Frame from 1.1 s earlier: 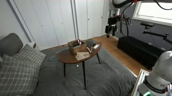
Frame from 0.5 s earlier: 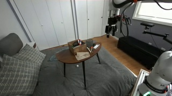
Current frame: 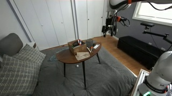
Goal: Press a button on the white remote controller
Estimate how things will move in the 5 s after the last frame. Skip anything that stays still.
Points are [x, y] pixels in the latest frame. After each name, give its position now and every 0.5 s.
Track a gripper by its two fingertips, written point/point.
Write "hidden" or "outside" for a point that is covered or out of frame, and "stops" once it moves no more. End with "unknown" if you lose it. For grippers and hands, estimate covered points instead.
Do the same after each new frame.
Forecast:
gripper: [112, 36]/[105, 37] [107, 35]/[100, 34] [108, 34]/[101, 33] [107, 34]/[101, 33] [106, 38]/[101, 38] [103, 42]/[101, 41] [100, 43]/[100, 43] [99, 44]/[98, 44] [98, 44]/[98, 44] [98, 45]/[98, 45] [97, 46]/[97, 46]

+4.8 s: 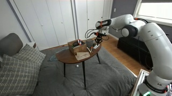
gripper: [98, 46]/[98, 46] [97, 46]/[97, 46] [97, 45]/[97, 45] [97, 45]/[97, 45] [97, 45]/[96, 45] [97, 45]/[97, 45] [97, 44]/[97, 44] [99, 42]/[97, 42] [104, 41]/[99, 40] [107, 40]/[101, 40] [107, 43]/[102, 44]

